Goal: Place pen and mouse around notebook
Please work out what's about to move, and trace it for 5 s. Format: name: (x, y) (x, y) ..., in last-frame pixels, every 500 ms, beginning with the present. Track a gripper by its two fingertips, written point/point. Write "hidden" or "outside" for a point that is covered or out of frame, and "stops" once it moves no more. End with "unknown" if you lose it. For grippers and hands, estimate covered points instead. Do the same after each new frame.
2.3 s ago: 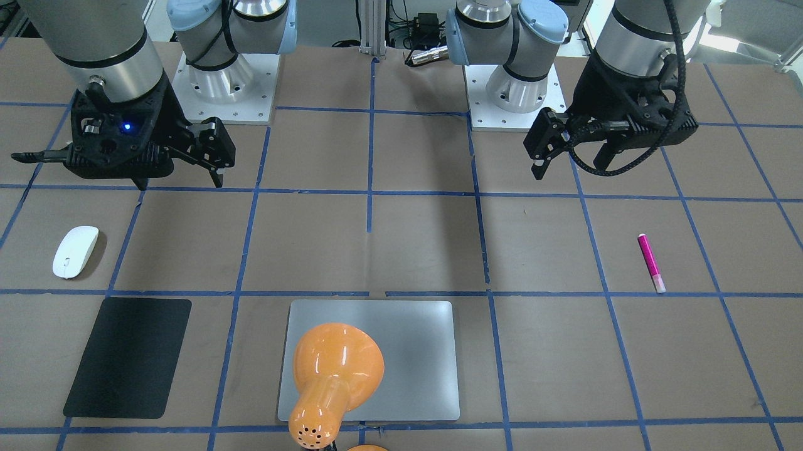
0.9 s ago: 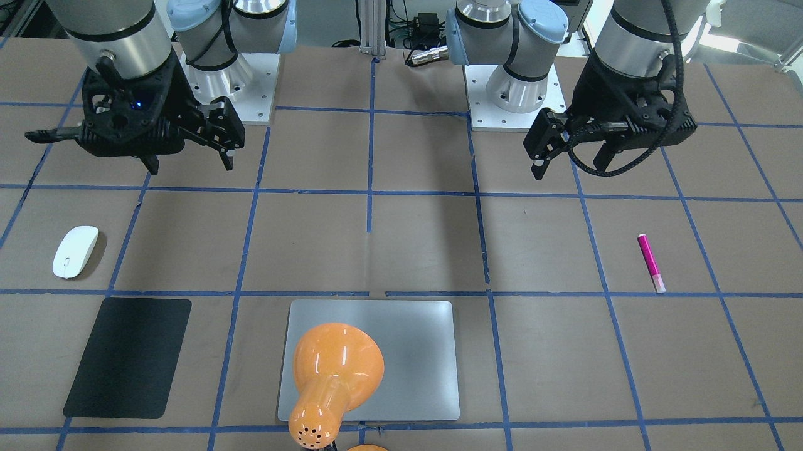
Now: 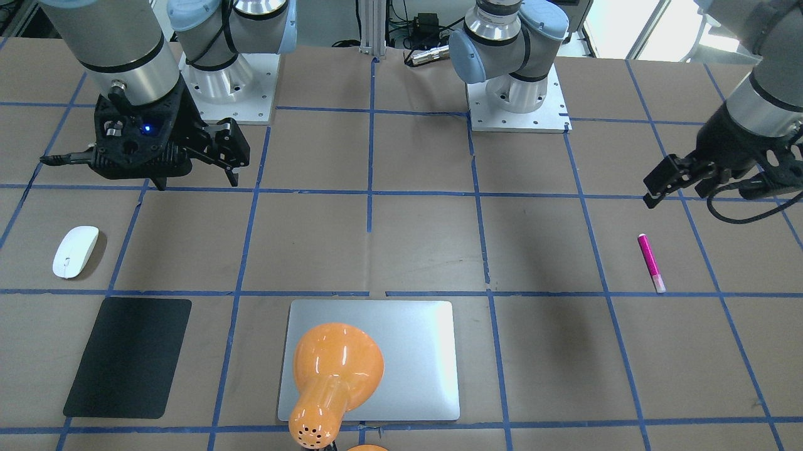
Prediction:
white computer mouse: (75, 252) (75, 252) (75, 252) (75, 252) (75, 252) (75, 252) (74, 253) (73, 254) (80, 266) (96, 289) (122, 321)
pink pen: (651, 263) (651, 263) (651, 263) (651, 263) (651, 263) (656, 266) (660, 268) (651, 269) (616, 269) (562, 272) (489, 263)
robot's left gripper: (694, 194)/(646, 204) (710, 222)/(668, 233) (687, 253)/(646, 254) (674, 260)/(636, 259) (665, 260)/(640, 259) (653, 260)/(646, 260) (663, 262)/(656, 262) (650, 266)/(643, 265) (627, 268)/(620, 270) (573, 271)/(567, 275) (487, 261)/(483, 267)
robot's right gripper: (233, 183)/(168, 186) (201, 195)/(139, 198) (138, 223)/(81, 226) (117, 230)/(65, 233) (105, 237)/(56, 242) (105, 241)/(58, 247) (101, 241)/(54, 248) (101, 243)/(60, 250) (93, 247)/(63, 251) (98, 269)/(66, 273) (161, 312)/(128, 314)

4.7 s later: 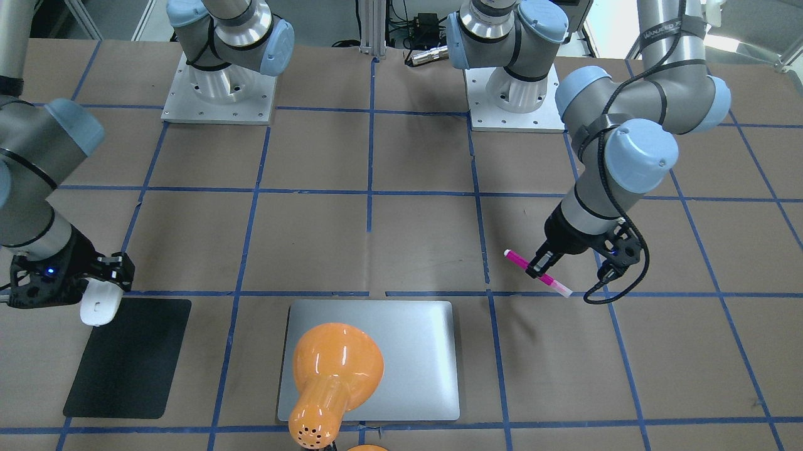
white computer mouse: (103, 299) (138, 338) (144, 340) (146, 338) stops
pink pen: (538, 273) (451, 255) (400, 249) (379, 248) (376, 251) stops
robot's left gripper: (536, 269)/(531, 274) (452, 253)/(449, 259) (390, 240)/(389, 247) (372, 247)/(371, 253) (372, 251)/(371, 258) (377, 236)/(370, 269) (413, 204)/(396, 243) (488, 155)/(451, 182) (553, 152)/(501, 155) (588, 168)/(531, 167) (589, 167)/(531, 166)
robot's right gripper: (128, 288)/(95, 291) (165, 325)/(133, 327) (169, 325)/(134, 327) (166, 325)/(116, 328) (185, 283)/(130, 287) (242, 185)/(182, 193) (242, 146)/(176, 154) (234, 169)/(169, 174) (227, 172)/(161, 176) stops

